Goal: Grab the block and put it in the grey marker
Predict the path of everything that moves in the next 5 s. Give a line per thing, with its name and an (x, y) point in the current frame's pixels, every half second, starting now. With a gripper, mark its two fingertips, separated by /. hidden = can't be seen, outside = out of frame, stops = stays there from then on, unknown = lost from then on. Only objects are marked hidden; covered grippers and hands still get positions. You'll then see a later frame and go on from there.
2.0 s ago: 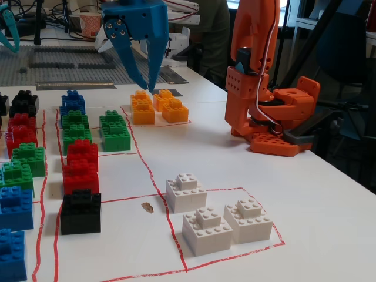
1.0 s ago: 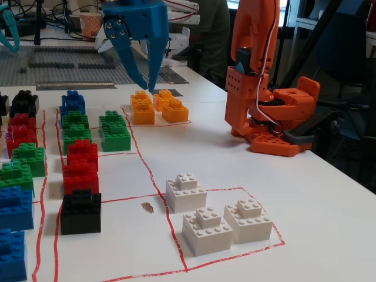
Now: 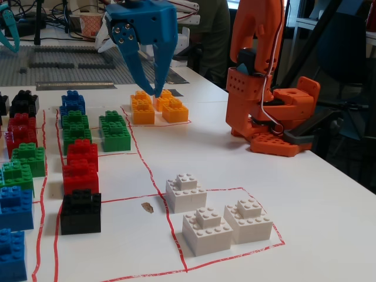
red block: (81, 177) (81, 177) (81, 177) (81, 177) (81, 177) (88, 176) (106, 174) (108, 173) (114, 96) (129, 83) (132, 74)
gripper: (153, 101)/(153, 101) (148, 117)/(148, 117) (137, 132)/(175, 129) (133, 152)/(179, 144) (123, 155)/(167, 148) (121, 164)/(163, 157) (124, 177)/(151, 171) (125, 178)/(146, 173) (128, 103)/(150, 103) (138, 87)/(156, 85) (140, 77)/(154, 75)

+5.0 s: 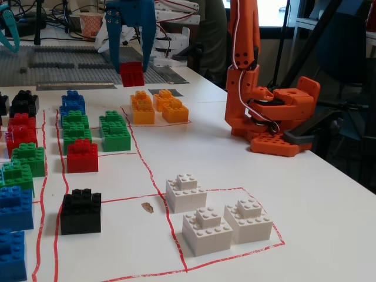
red block: (132, 74) (131, 70) (148, 71) (161, 78) (164, 87) stops
gripper: (140, 77)/(154, 75) (140, 74)/(153, 74) (151, 74)/(163, 74) (163, 78)/(175, 78) (172, 91)/(194, 89) (171, 81)/(196, 79) (164, 71)/(182, 69) (161, 82)/(172, 80) (153, 92)/(154, 92) (136, 92)/(136, 92) (125, 103)/(126, 103)

